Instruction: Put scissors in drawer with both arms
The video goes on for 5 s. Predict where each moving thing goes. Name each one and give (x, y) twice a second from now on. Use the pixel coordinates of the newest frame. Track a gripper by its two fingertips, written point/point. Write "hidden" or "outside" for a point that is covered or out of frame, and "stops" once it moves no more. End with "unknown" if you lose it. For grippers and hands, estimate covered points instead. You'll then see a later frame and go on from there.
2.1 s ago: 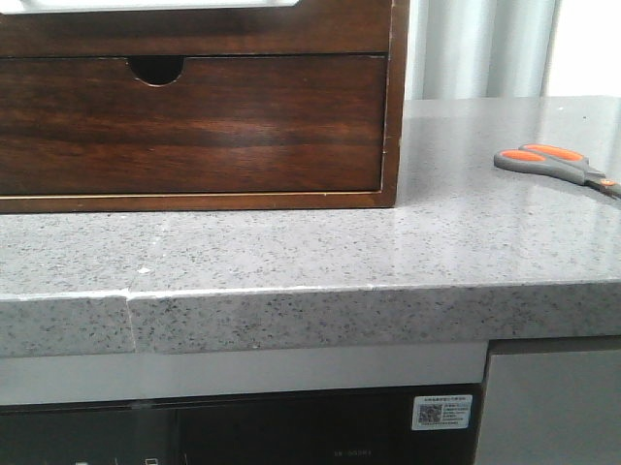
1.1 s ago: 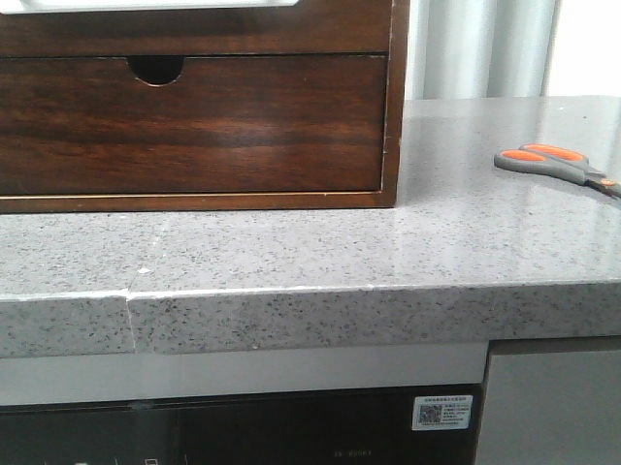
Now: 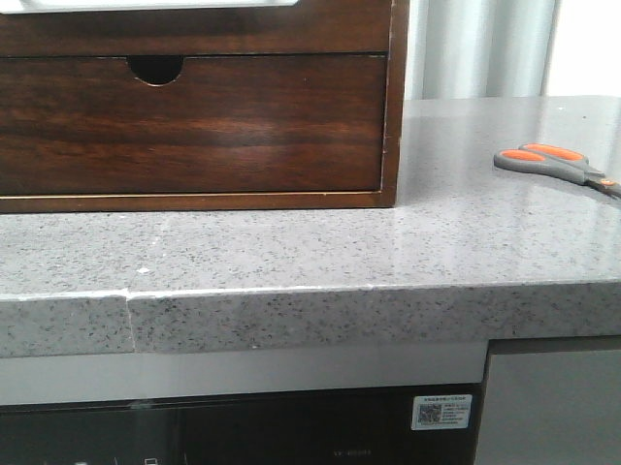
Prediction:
wooden drawer with white handle: (194, 26) (194, 26) (194, 26) (194, 26) (194, 26) (194, 26) (198, 26) (202, 31) (207, 37) (210, 46) (210, 46)
left gripper: outside outside outside (27, 7)/(31, 0) (52, 7)/(55, 0) (77, 7)/(80, 0) (52, 5)/(56, 0) outside outside outside outside

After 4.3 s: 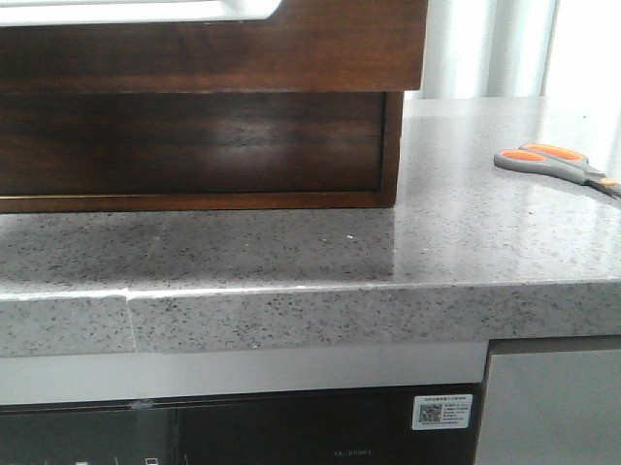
grey and orange scissors: (563, 168) (563, 168) (563, 168) (563, 168) (563, 168) (563, 147) (564, 47) hidden hidden hidden hidden
right gripper: outside outside outside outside (568, 159)/(612, 154) (565, 166)/(607, 160) (572, 63)/(597, 60) outside outside outside outside

